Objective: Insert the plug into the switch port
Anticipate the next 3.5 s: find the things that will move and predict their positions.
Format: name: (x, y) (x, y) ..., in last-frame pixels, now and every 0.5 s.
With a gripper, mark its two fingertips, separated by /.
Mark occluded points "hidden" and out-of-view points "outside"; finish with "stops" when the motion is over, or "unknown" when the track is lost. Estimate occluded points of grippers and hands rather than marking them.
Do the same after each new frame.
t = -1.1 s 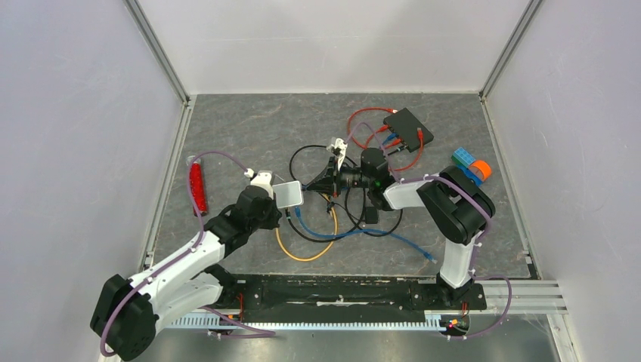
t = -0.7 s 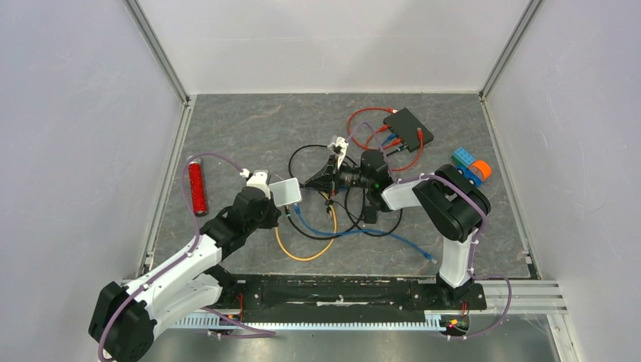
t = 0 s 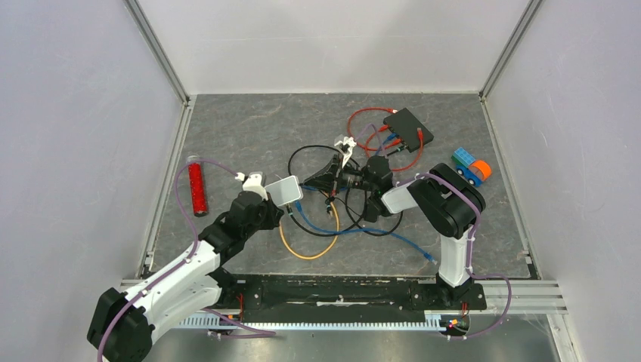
white network switch: (284, 191) (284, 192) (283, 191) (279, 181) (261, 176) (249, 173) stops
yellow ethernet cable: (309, 233) (309, 233) (309, 231) (304, 222) (290, 210) (281, 202) stops
blue ethernet cable: (364, 234) (364, 234) (361, 233) (352, 229) (333, 222) (320, 217) stops
blue ethernet cable: (353, 174) (353, 174) (352, 174) (350, 173) (344, 170) stops
looped black cable: (344, 196) (344, 196) (343, 195) (339, 192) (328, 186) (322, 182) stops
black power adapter: (371, 213) (371, 213) (369, 213) (362, 212) (344, 201) (333, 194) stops
robot's left gripper: (282, 211)/(282, 211) (282, 213)/(282, 213) (282, 214)/(282, 214) (269, 200)/(269, 200) (239, 185)/(240, 184) (229, 168)/(249, 159) (262, 153)/(279, 153) (268, 162)/(285, 164)
robot's right gripper: (304, 183)/(304, 183) (303, 183)/(303, 183) (302, 184)/(302, 184) (324, 154)/(338, 137) (352, 145)/(377, 130) (387, 148)/(419, 143) (403, 159)/(435, 156) (402, 162)/(435, 160)

